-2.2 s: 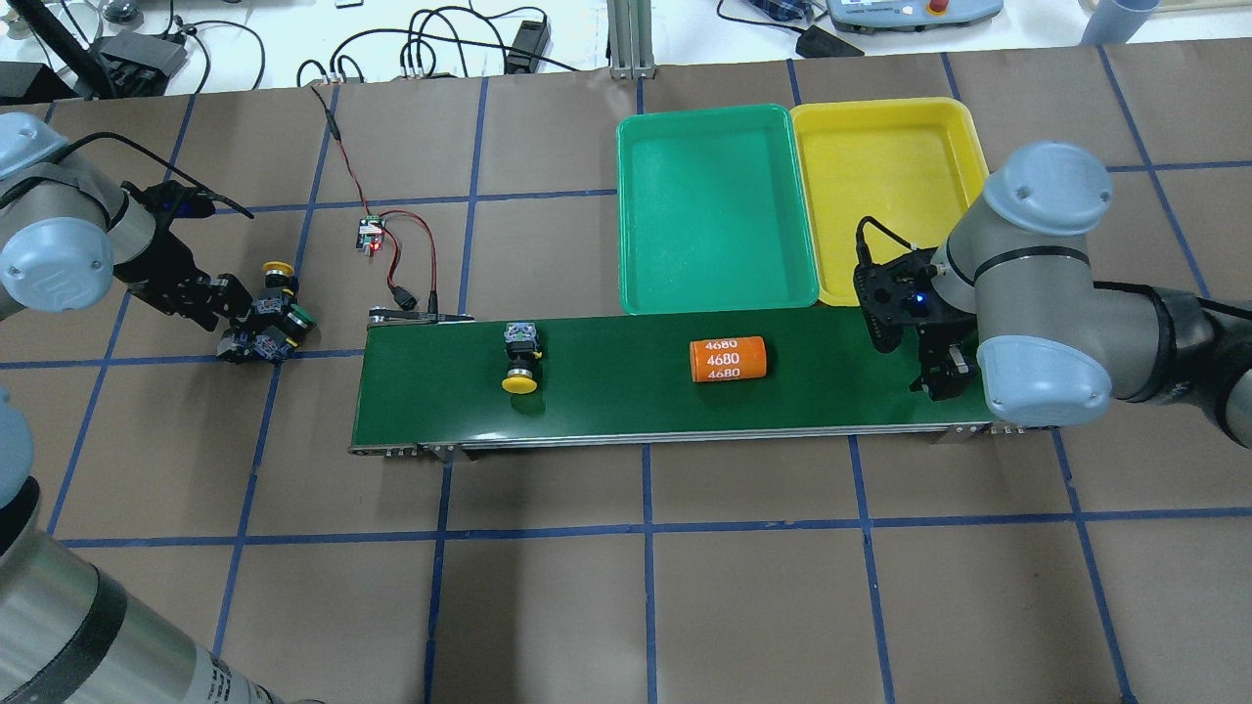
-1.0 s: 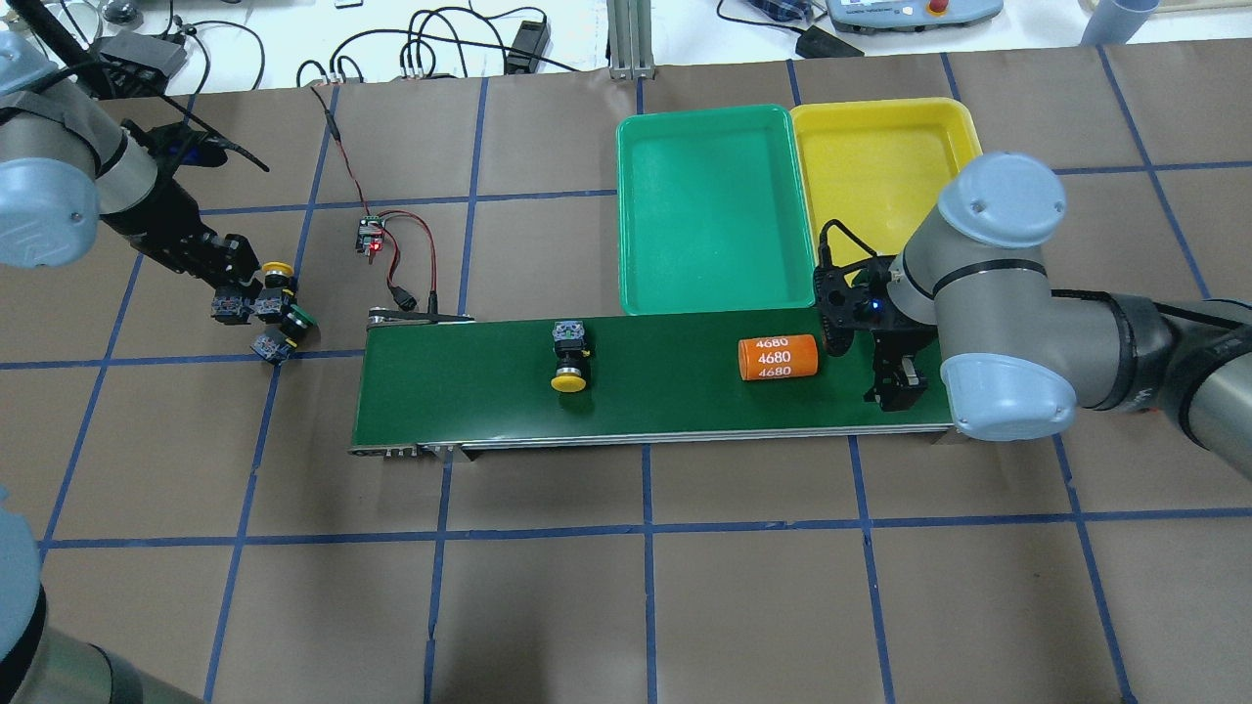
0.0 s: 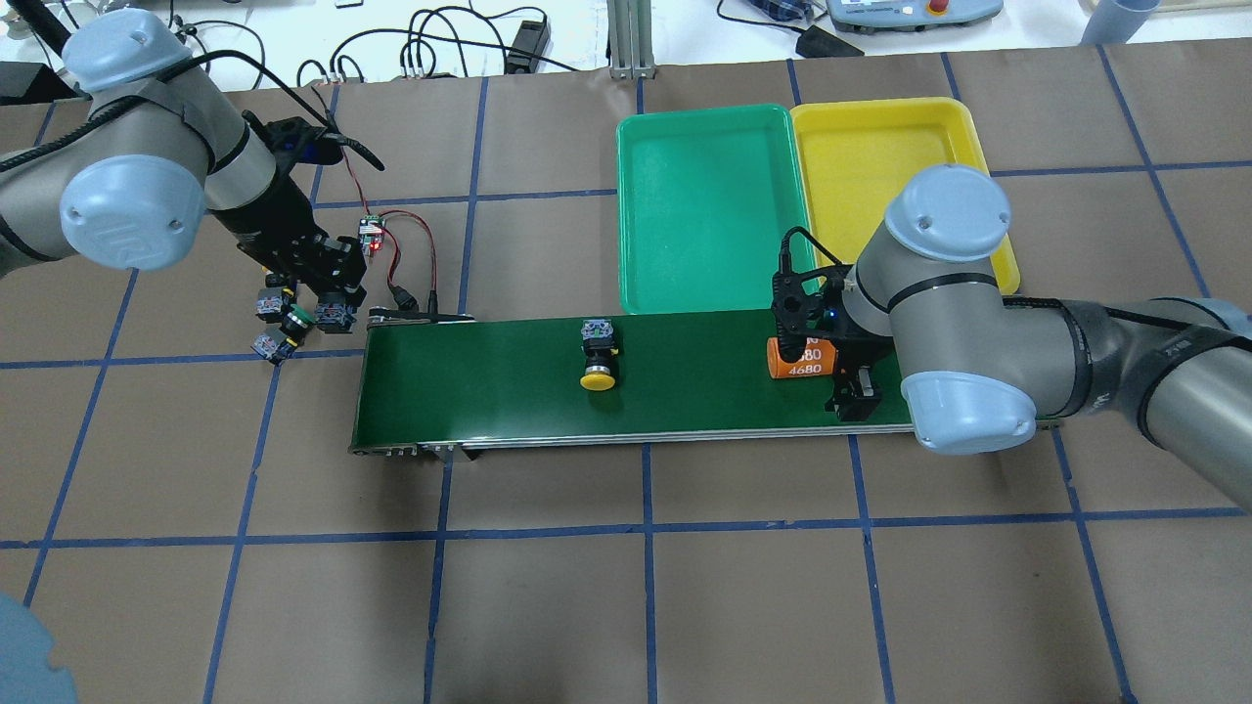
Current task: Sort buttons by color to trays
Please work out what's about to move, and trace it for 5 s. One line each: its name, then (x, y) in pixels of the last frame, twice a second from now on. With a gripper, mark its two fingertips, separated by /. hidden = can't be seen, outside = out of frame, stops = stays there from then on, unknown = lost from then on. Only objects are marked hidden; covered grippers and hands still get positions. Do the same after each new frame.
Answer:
yellow push button: (599, 354) (613, 354) (631, 353) (655, 352) (672, 352) (687, 350) (701, 350) (720, 349) (739, 348) (755, 347) (771, 346)
orange cylinder: (806, 356) (823, 355) (841, 354) (863, 354) (883, 354) (898, 352) (910, 352) (930, 352) (954, 352) (973, 351) hidden
green push button: (336, 299) (370, 322) (393, 342) (399, 356) (418, 354) (433, 356) (446, 355) (465, 355) (485, 355) (500, 354) (515, 353)
robot's left gripper: (338, 306)/(366, 309) (377, 330)/(405, 332) (393, 338)/(421, 342) (375, 354)/(419, 362) (329, 312)/(396, 325) (229, 260)/(295, 277) (219, 255)/(283, 268) (229, 268)/(290, 277) (241, 281)/(295, 287) (252, 283)/(280, 287) (242, 274)/(272, 278)
robot's right gripper: (826, 406)/(818, 336) (815, 391)/(808, 322) (856, 380)/(846, 312) (879, 387)/(866, 319) (872, 392)/(859, 325) (911, 391)/(896, 323) (902, 391)/(889, 323) (926, 392)/(908, 324) (918, 394)/(900, 326) (890, 388)/(889, 320) (855, 379)/(881, 318)

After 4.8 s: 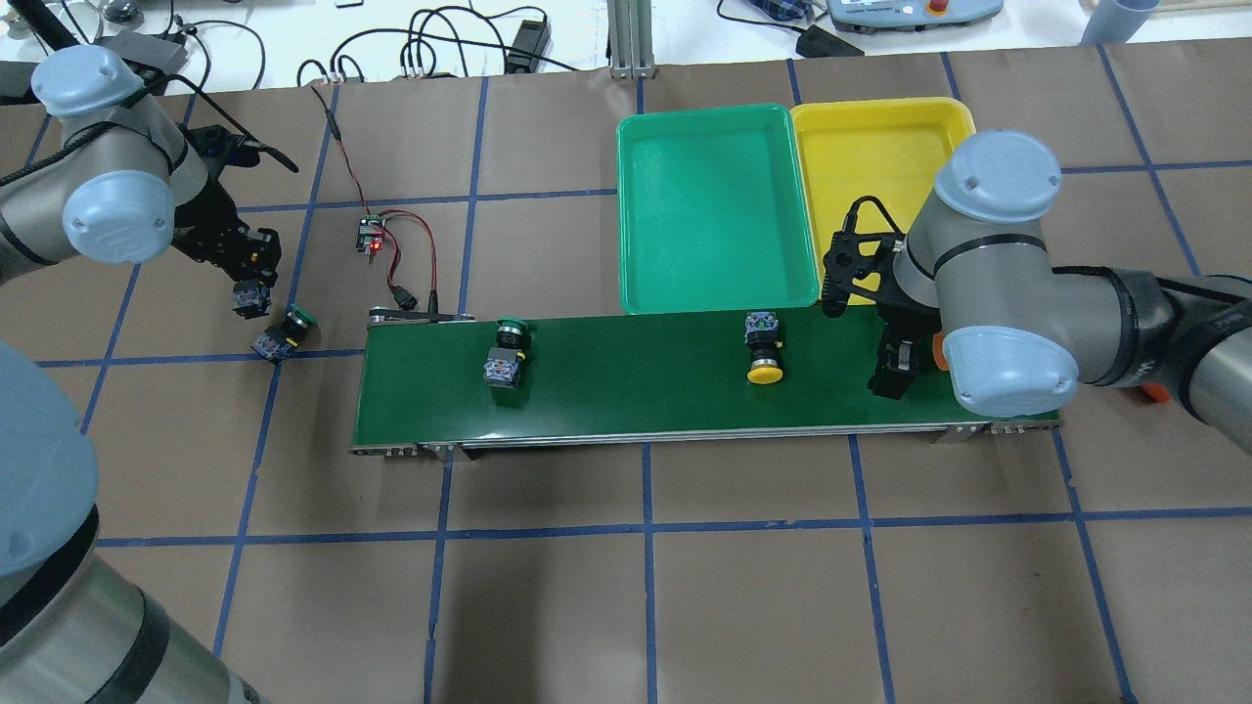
yellow push button: (763, 346) (779, 346) (781, 344) (785, 343) (802, 346) (809, 346) (823, 348) (837, 349) (848, 345) (859, 335) (861, 299)
orange cylinder: (974, 350) hidden hidden hidden hidden (1111, 387) (1117, 408) (1117, 423) stops
green push button: (507, 354) (525, 352) (541, 352) (551, 352) (573, 350) (588, 350) (604, 348) (621, 348) (635, 348) (650, 348) (664, 347)
yellow push button: (254, 284) (284, 299) (357, 341) (373, 351) (386, 356) (399, 356) (413, 356) (429, 356) (445, 356) (460, 356) (474, 356)
robot's left gripper: (240, 276)/(269, 280) (273, 287)/(303, 290) (348, 328)/(378, 333) (367, 346)/(396, 352) (377, 341)/(407, 347) (337, 308)/(402, 320) (233, 289)/(300, 305) (214, 297)/(273, 315) (240, 325)/(291, 344) (259, 335)/(303, 353) (278, 323)/(299, 332)
robot's right gripper: (873, 383)/(886, 317) (830, 374)/(873, 324) (791, 376)/(848, 338) (774, 361)/(835, 330) (779, 364)/(827, 320) (792, 369)/(825, 314) (835, 380)/(838, 312) (848, 382)/(830, 315) (853, 380)/(831, 323) (860, 369)/(849, 340) (857, 327)/(847, 299)

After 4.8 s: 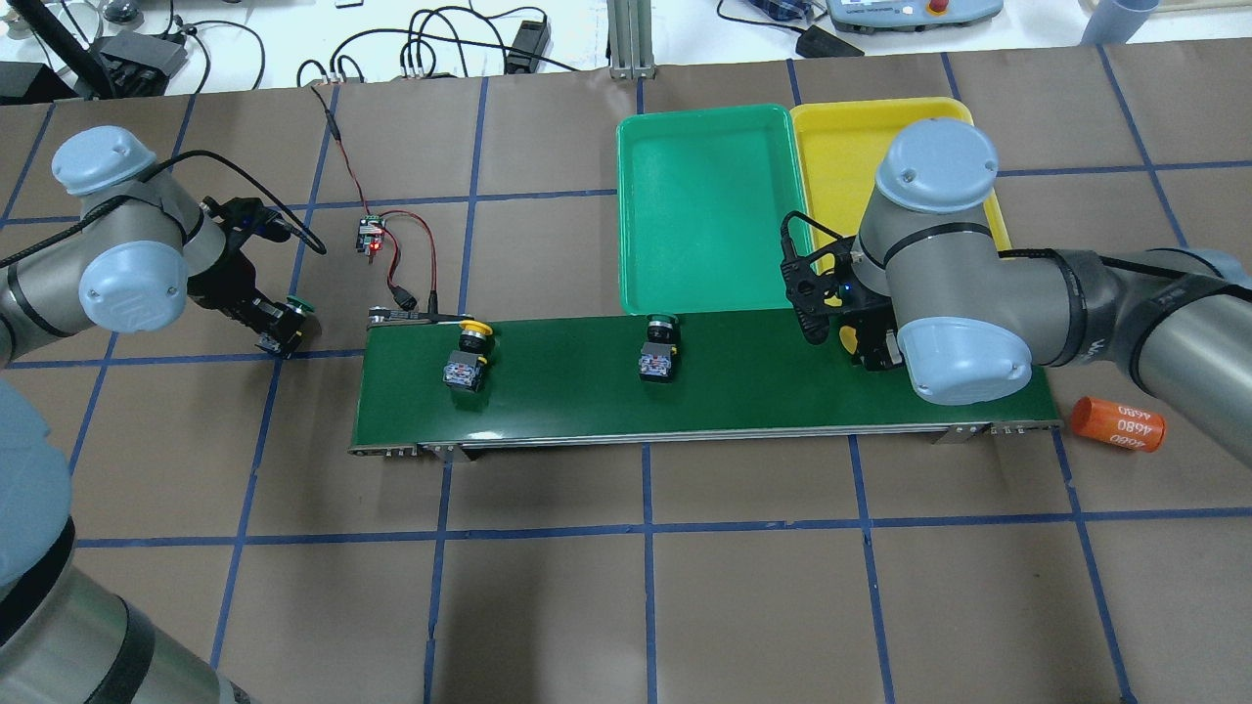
yellow push button: (861, 327) (861, 264) (864, 235) (866, 234) hidden hidden hidden hidden hidden hidden hidden
green push button: (659, 348) (671, 347) (688, 346) (703, 346) (720, 346) (739, 345) (758, 344) (774, 343) (789, 342) (798, 335) (796, 292)
yellow push button: (469, 356) (481, 356) (497, 354) (512, 354) (530, 353) (548, 353) (566, 352) (582, 351) (598, 350) (614, 350) (630, 350)
green push button: (286, 327) (284, 304) (303, 294) (347, 325) (374, 339) (394, 343) (413, 347) (431, 348) (447, 348) (462, 348) (478, 348)
robot's left gripper: (275, 336)/(295, 345) (276, 307)/(301, 313) (301, 306)/(329, 308) (349, 351)/(380, 349) (367, 356)/(397, 356) (359, 364)/(413, 361) (311, 307)/(387, 303) (258, 244)/(348, 240) (286, 251)/(385, 253) (271, 253)/(369, 252) (268, 252)/(366, 251)
robot's right gripper: (860, 357)/(849, 328) (859, 279)/(850, 250) (874, 231)/(869, 201) (885, 253)/(884, 192) (880, 277)/(906, 221) (852, 330)/(901, 289) (812, 355)/(874, 335) (781, 344)/(850, 335) (753, 347)/(820, 338) (783, 349)/(815, 343) (779, 297)/(811, 291)

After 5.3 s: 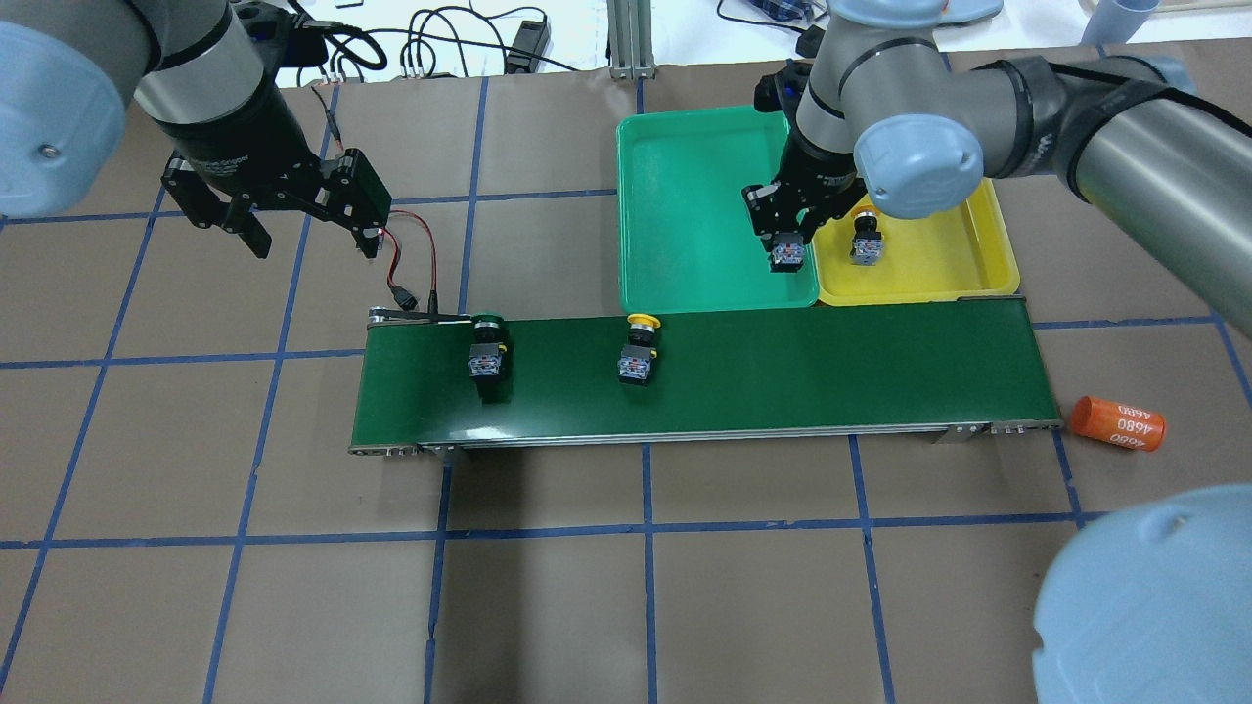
green push button: (786, 239) (764, 216) (712, 262) stops
yellow push button: (640, 348) (657, 348) (674, 348) (691, 346) (706, 346) (722, 346) (743, 344) (762, 344) (778, 342) (794, 342) (811, 342)
green push button: (487, 346) (504, 346) (524, 346) (540, 346) (553, 345) (568, 344) (588, 344) (607, 342) (623, 342) (638, 342) (656, 341)
robot's right gripper: (769, 240)/(801, 234) (755, 214)/(793, 205) (750, 225)/(815, 211) (785, 255)/(854, 236) (831, 281)/(904, 264) (855, 309)/(930, 296) (852, 338)/(930, 333) (814, 344)/(893, 347) (777, 346)/(855, 355) (771, 352)/(848, 362) (770, 335)/(841, 346)

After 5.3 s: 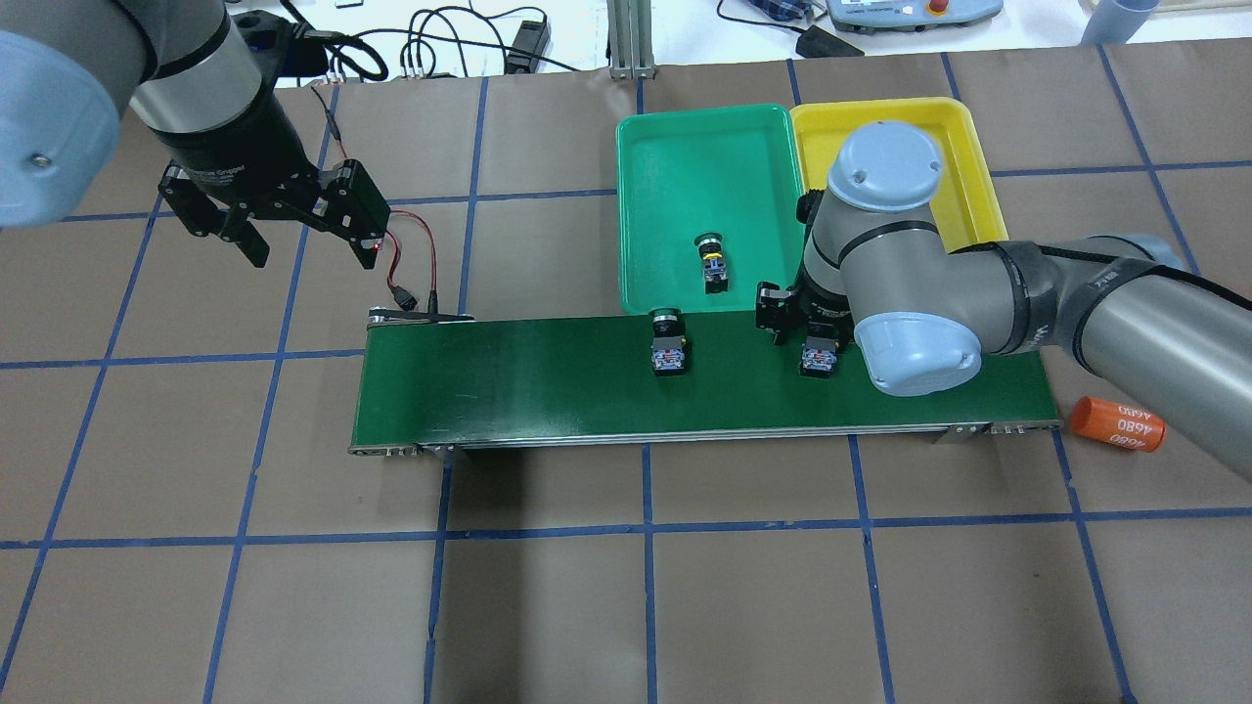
yellow push button: (822, 342) (832, 299) (887, 242) (912, 237) (912, 248) (912, 248) (912, 248) hidden hidden hidden hidden
green push button: (667, 340) (689, 340) (707, 339) (725, 338) (743, 338) (761, 337) (778, 336) (794, 336) (811, 335) (827, 334) (839, 334)
robot's right gripper: (789, 336)/(836, 343) (813, 298)/(845, 303) (865, 220)/(896, 224) (905, 212)/(940, 213) (899, 218)/(972, 217) (898, 258)/(974, 259) (862, 288)/(938, 284) (836, 299)/(912, 297) (830, 329)/(906, 326) (824, 342)/(900, 339) (822, 352)/(897, 349)

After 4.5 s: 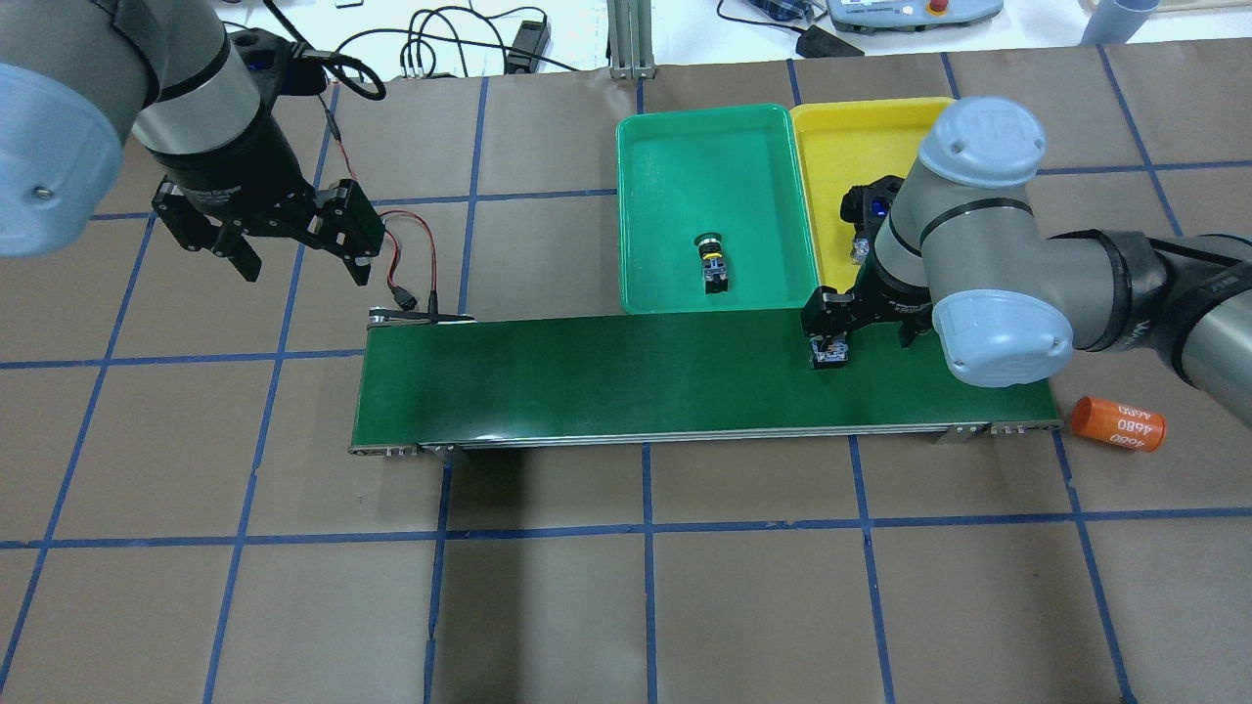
green push button: (827, 334) (839, 334) (850, 333) (859, 331) (857, 315) (834, 280) (774, 237) (757, 225) stops
robot's right gripper: (824, 342)/(900, 339) (822, 352)/(897, 349) (822, 348)/(892, 346) (840, 347)/(872, 346) (836, 320)/(868, 320) (792, 233)/(822, 232) (750, 217)/(786, 213) (750, 217)/(819, 209) (787, 214)/(867, 204) (817, 210)/(912, 199) (824, 224)/(922, 213)

